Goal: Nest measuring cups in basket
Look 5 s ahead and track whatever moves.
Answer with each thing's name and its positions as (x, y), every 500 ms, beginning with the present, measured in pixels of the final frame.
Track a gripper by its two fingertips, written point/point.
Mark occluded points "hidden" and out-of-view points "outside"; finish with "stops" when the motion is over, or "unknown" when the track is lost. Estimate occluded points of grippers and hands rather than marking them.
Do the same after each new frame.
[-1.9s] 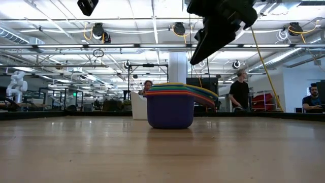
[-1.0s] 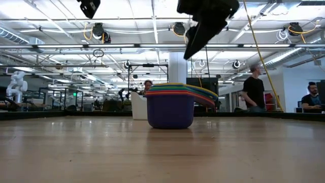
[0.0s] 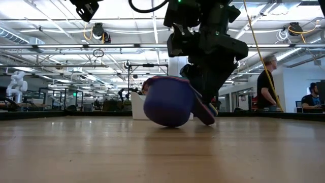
purple measuring cup with nested orange, red and teal cups: (173, 102) (169, 107) (166, 108) (165, 108) (163, 107) (160, 108) (160, 108) (160, 108) (160, 108) (157, 105) (156, 102)
green measuring cup: (178, 95) (170, 93) (166, 93) (165, 93) (163, 92) (160, 92) (160, 92) (160, 92) (160, 92) (157, 90) (154, 89)
blue measuring cup: (179, 92) (171, 90) (166, 89) (165, 89) (163, 88) (161, 88) (161, 88) (161, 88) (161, 88) (157, 86) (155, 85)
yellow measuring cup: (181, 90) (171, 86) (167, 85) (165, 84) (164, 84) (164, 83) (164, 83) (164, 83) (164, 83) (160, 82) (156, 81)
robot's left gripper: outside outside (108, 5)/(107, 3) (110, 14)/(109, 13) stops
robot's right gripper: (205, 104)/(193, 106) (204, 97)/(192, 100) (192, 91)/(180, 93) (195, 88)/(181, 93) (203, 80)/(187, 88) (193, 74)/(183, 84) (196, 93)/(183, 102) (202, 117)/(186, 114) (200, 118)/(185, 112) (197, 116)/(189, 113) (195, 116)/(190, 113)

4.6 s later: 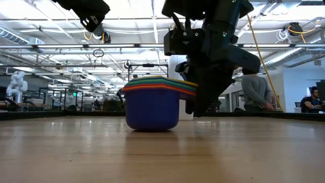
purple measuring cup with nested orange, red and teal cups: (156, 105) (156, 102) (155, 99) (160, 103) (159, 108) (157, 108) (154, 106) (150, 105) (149, 104) (147, 96) (151, 95)
green measuring cup: (156, 90) (154, 88) (152, 86) (157, 88) (159, 92) (157, 92) (154, 91) (150, 90) (149, 89) (147, 78) (141, 83)
blue measuring cup: (156, 86) (154, 84) (152, 83) (157, 85) (159, 88) (157, 88) (154, 87) (150, 87) (149, 85) (146, 75) (129, 80)
yellow measuring cup: (158, 82) (156, 81) (153, 79) (158, 80) (160, 83) (158, 83) (155, 82) (151, 83) (149, 81) (144, 72) (121, 78)
robot's left gripper: (110, 12)/(109, 11) (109, 13)/(108, 11) (107, 16)/(106, 15) (107, 16)/(106, 15) (107, 16)/(106, 15) (109, 17)/(108, 16) (109, 17)/(108, 16) (109, 17)/(108, 16) (109, 17)/(108, 16) (99, 0)/outside outside
robot's right gripper: (196, 116)/(190, 113) (195, 116)/(190, 113) (193, 102)/(188, 101) (199, 102)/(189, 102) (194, 99)/(182, 99) (194, 113)/(183, 111) (189, 109)/(181, 108) (187, 109)/(180, 107) (182, 108)/(177, 104) (178, 104)/(174, 101) (164, 72)/(164, 72)

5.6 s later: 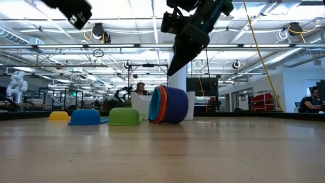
purple measuring cup with nested orange, red and teal cups: (169, 105) (169, 105) (169, 105) (169, 105) (165, 105) (158, 93) (166, 102) (169, 107) stops
green measuring cup: (125, 117) (125, 117) (125, 117) (125, 117) (125, 117) (115, 117) (112, 117) (112, 117) (112, 117) (118, 116) (124, 114)
robot's left gripper: (91, 11)/(90, 9) (100, 54)/(99, 53) (111, 71)/(111, 70) (124, 70)/(124, 70) (145, 93)/(145, 92) (169, 83)/(169, 82) (163, 92)/(163, 91) (134, 78)/(134, 77) (107, 89)/(102, 84) (119, 105)/(109, 102) (120, 122)/(112, 123)
robot's right gripper: (169, 75)/(169, 75) (176, 80)/(175, 79) (175, 77)/(172, 74) (195, 94)/(191, 90) (183, 103)/(183, 103) (179, 103)/(179, 103) (207, 114)/(207, 114) (226, 117)/(226, 117) (207, 93)/(206, 93) (198, 84)/(196, 84) (199, 91)/(197, 90)

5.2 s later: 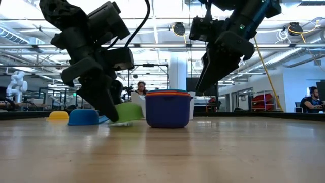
green measuring cup: (126, 113) (129, 116) (131, 118) (131, 118) (130, 85) (130, 43) (129, 2) (129, 2) (130, 2) (130, 2) hidden
robot's left gripper: (125, 119)/(118, 120) (117, 100)/(113, 98) (134, 95)/(127, 90) (144, 116)/(138, 116) (140, 123)/(137, 124) (126, 91)/(122, 87) outside outside outside outside outside
robot's right gripper: (199, 91)/(197, 90) (199, 91)/(197, 90) (196, 89)/(194, 89) (194, 87)/(193, 88) (194, 87)/(193, 87) (192, 86)/(191, 86) (168, 64)/(169, 66) (147, 25)/(152, 23) (143, 7)/(150, 3) (131, 11)/(144, 2) (115, 11)/(132, 0)

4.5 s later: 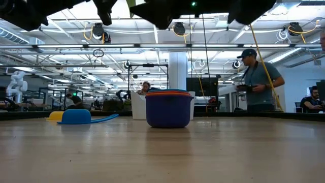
green measuring cup: (130, 2) hidden hidden hidden hidden (125, 11) (155, 40) (172, 72) (169, 74) (169, 96) (169, 96)
robot's left gripper: outside outside outside outside outside outside (115, 0)/outside (121, 13)/outside (123, 18)/outside (123, 19)/outside (96, 81)/(99, 71)
robot's right gripper: (131, 11)/(144, 2) (115, 11)/(132, 0) (120, 7)/(127, 0) (121, 5)/outside (123, 9)/(129, 3) (130, 33)/(134, 27) (177, 52)/(171, 48) (191, 84)/(182, 77) (188, 84)/(177, 76) (186, 82)/(176, 71) (198, 84)/(195, 82)

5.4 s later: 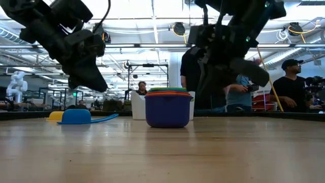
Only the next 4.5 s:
purple measuring cup with nested orange, red and teal cups: (168, 109) (160, 109) (160, 109) (155, 108) (134, 107) stops
green measuring cup: (169, 96) (161, 95) (161, 95) (156, 94) (136, 94) stops
blue measuring cup: (80, 117) (80, 117) (80, 117) (80, 117) (80, 117) (80, 117) (80, 117) (80, 117) (90, 80) (102, 33)
robot's left gripper: (107, 91)/(108, 88) (110, 96)/(110, 96) (111, 96)/(111, 96) (110, 97)/(110, 97) (95, 101)/(95, 100) (85, 101)/(84, 98) (83, 102)/(85, 99) (82, 114)/(81, 114) (81, 122)/(84, 122) (100, 67)/(97, 46)
robot's right gripper: (197, 100)/(197, 100) (182, 92)/(182, 92) (190, 92)/(190, 92) (177, 120)/(177, 120) (161, 102)/(161, 102) (176, 91)/(176, 91) (179, 76)/(179, 76) (177, 75)/(177, 75) (177, 75)/(177, 75) (163, 52)/(162, 48)

